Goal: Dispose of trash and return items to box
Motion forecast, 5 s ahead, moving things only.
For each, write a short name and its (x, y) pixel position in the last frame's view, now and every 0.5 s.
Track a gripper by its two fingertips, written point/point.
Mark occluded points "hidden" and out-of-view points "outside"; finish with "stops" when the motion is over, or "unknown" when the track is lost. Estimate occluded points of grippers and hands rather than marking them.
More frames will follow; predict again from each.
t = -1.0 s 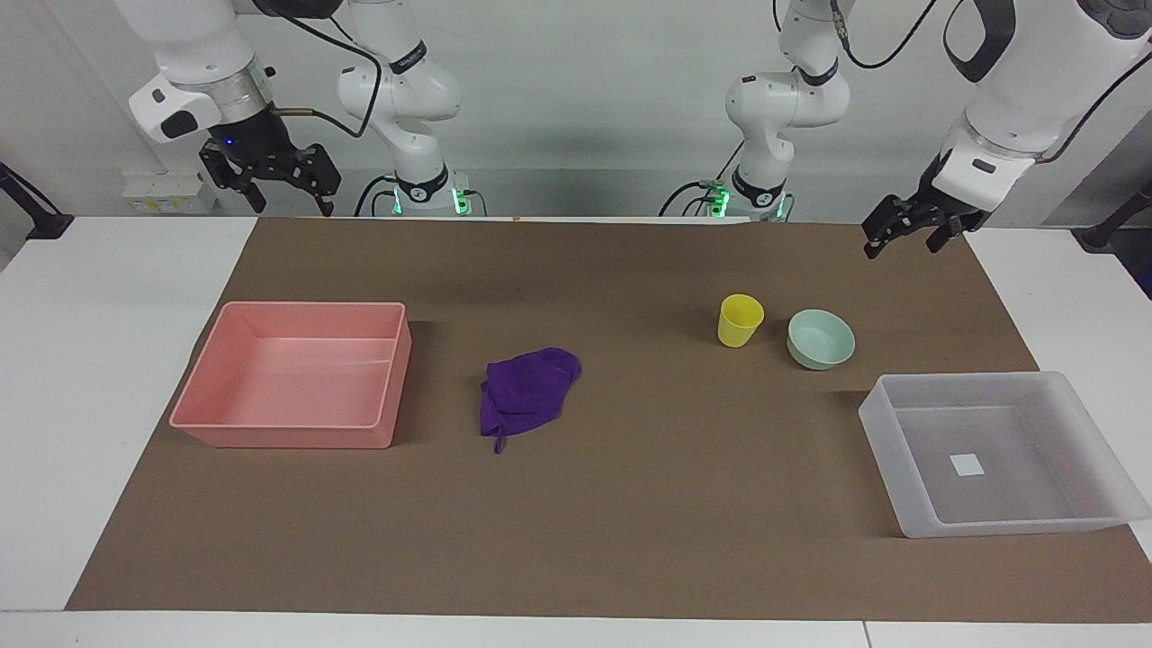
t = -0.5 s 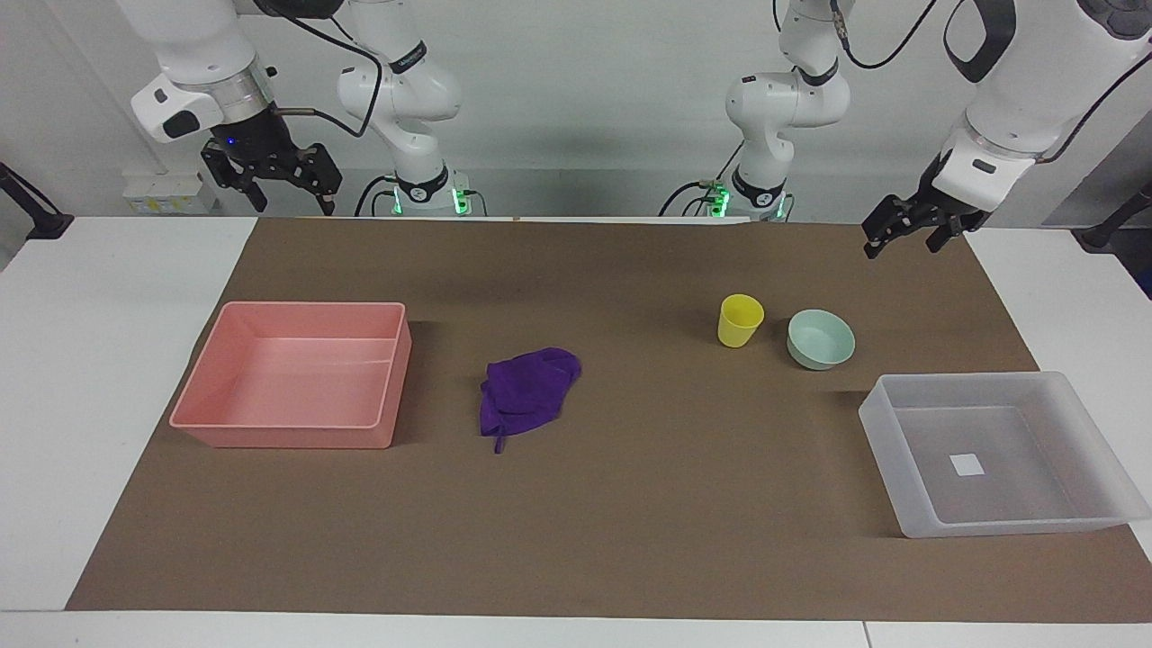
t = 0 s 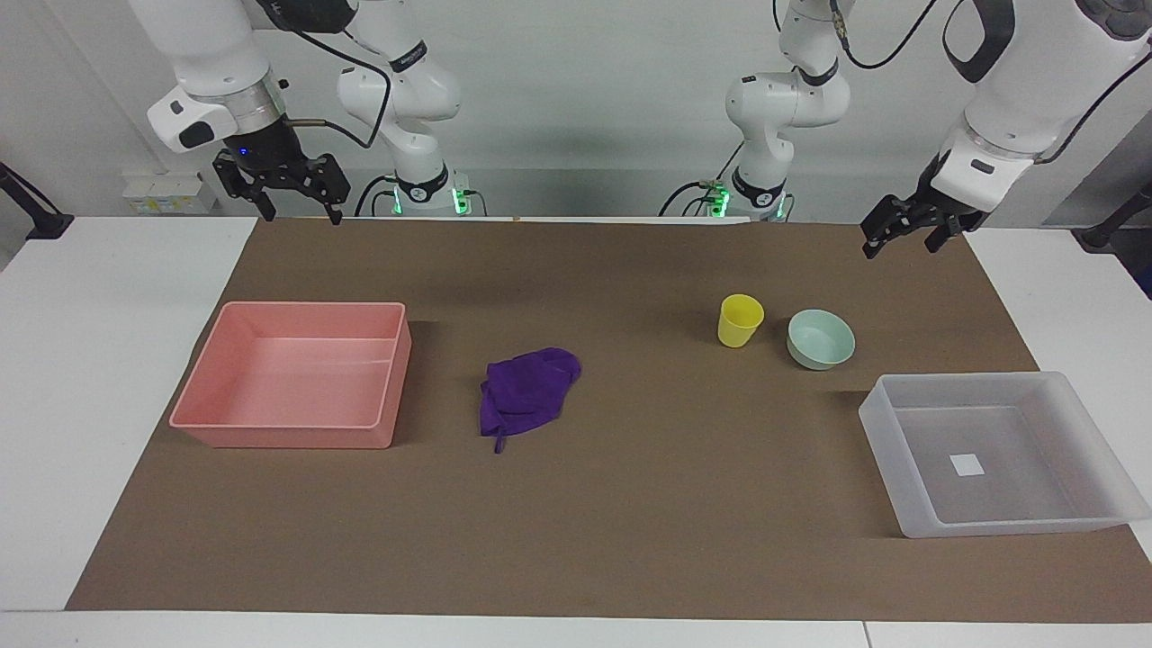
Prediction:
purple cloth: (527, 391) (527, 391) (527, 391) (527, 391) (527, 389) (500, 370) (429, 329) (310, 357) (326, 373) stops
pale green bowl: (821, 338) (821, 338) (821, 338) (821, 338) (827, 332) (865, 329) (944, 353) (944, 393) (954, 423) (953, 442) (950, 446)
robot's left gripper: (872, 254)/(930, 247) (854, 257)/(907, 251) (853, 297)/(895, 291) (820, 328)/(857, 322) (827, 334)/(835, 333) (891, 310)/(892, 310) (968, 340)/(969, 339) (964, 390)/(965, 390) (972, 416)/(973, 416) (972, 430)/(976, 427) (979, 399)/(1013, 385)
robot's right gripper: (274, 217)/(336, 220) (372, 278)/(433, 274) (472, 372)/(525, 365) (511, 397)/(538, 392) (516, 394)/(518, 394) (501, 360)/(503, 360) (419, 307)/(422, 307) (284, 335)/(286, 335) (303, 367)/(305, 367) (295, 369)/(322, 370) (297, 325)/(354, 332)

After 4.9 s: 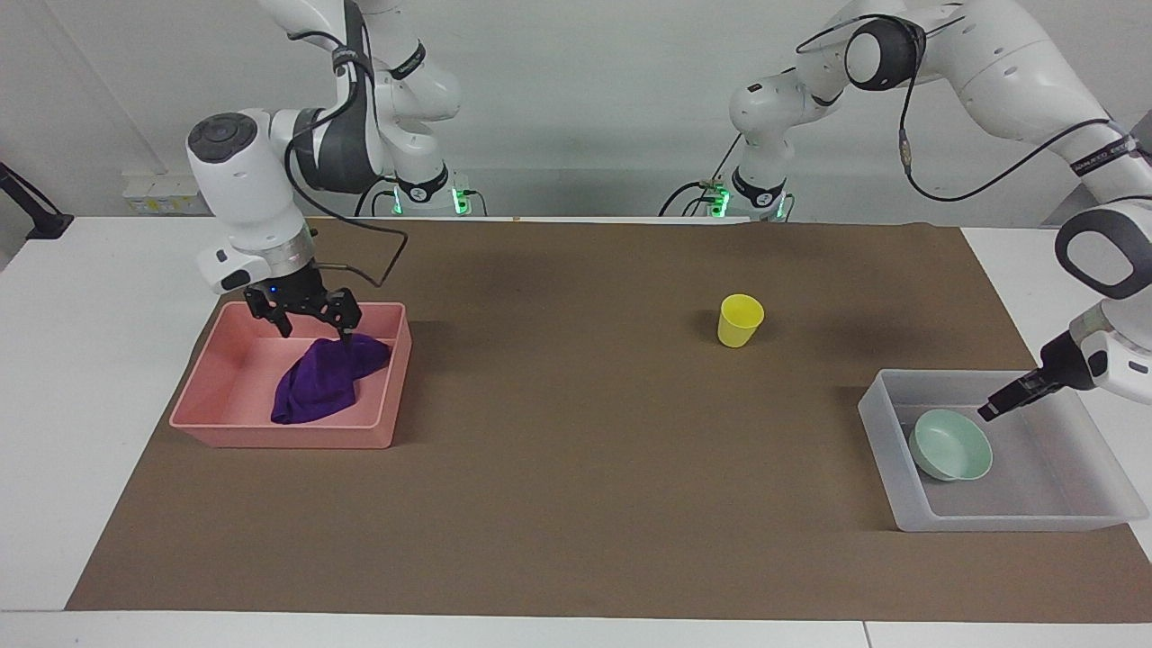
yellow cup: (740, 320) (740, 320) (740, 320) (740, 320) (752, 308) (826, 306) (936, 351) (962, 415) (954, 427) stops
robot's left gripper: (987, 415)/(1017, 401) (903, 301)/(947, 295) (762, 275)/(805, 275) (743, 306)/(774, 302) (755, 308)/(757, 308) (839, 279)/(840, 279) (973, 340)/(974, 339) (977, 396)/(978, 395) (966, 410)/(974, 401) (987, 371)/(1017, 347) (912, 269)/(961, 258)
robot's right gripper: (291, 334)/(346, 339) (291, 265)/(353, 273) (261, 206)/(327, 213) (265, 211)/(329, 217) (261, 210)/(325, 216) (263, 214)/(326, 220) stops

